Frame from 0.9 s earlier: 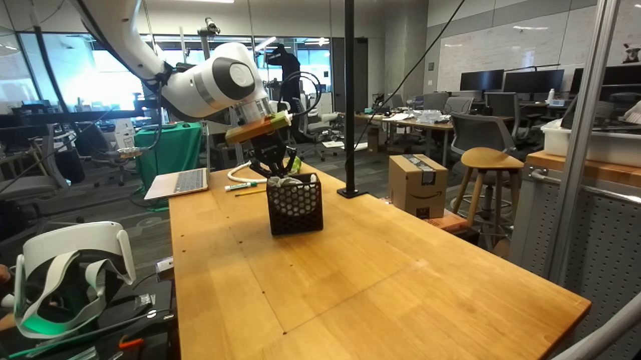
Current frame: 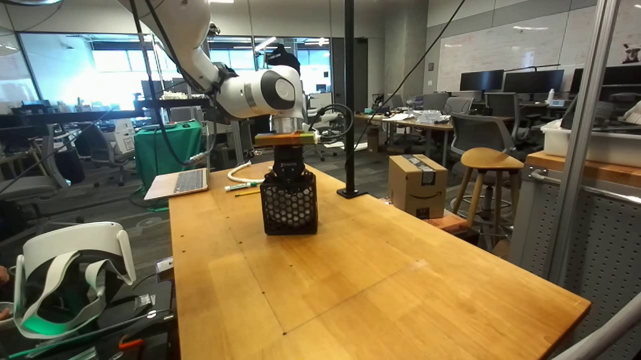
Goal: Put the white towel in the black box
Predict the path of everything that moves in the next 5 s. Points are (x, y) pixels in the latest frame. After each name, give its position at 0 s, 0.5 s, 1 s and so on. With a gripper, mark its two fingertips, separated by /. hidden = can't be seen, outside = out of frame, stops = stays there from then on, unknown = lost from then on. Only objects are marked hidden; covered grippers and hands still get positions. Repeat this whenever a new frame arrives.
gripper: (292, 208)/(291, 208) (288, 207)/(286, 207) (275, 183)/(274, 183) (270, 162)/(269, 163) (270, 171)/(269, 171) (288, 177)/(286, 177) (308, 183)/(307, 183) (312, 198)/(311, 198) (293, 208)/(292, 208) (281, 210)/(280, 210) (281, 213)/(280, 213)

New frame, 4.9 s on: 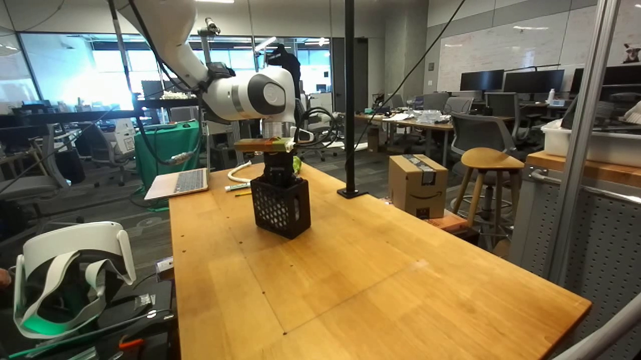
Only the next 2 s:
gripper: (281, 213)/(279, 213) (283, 215)/(282, 214) (284, 211)/(283, 211) (282, 180)/(281, 180) (274, 149)/(269, 148)

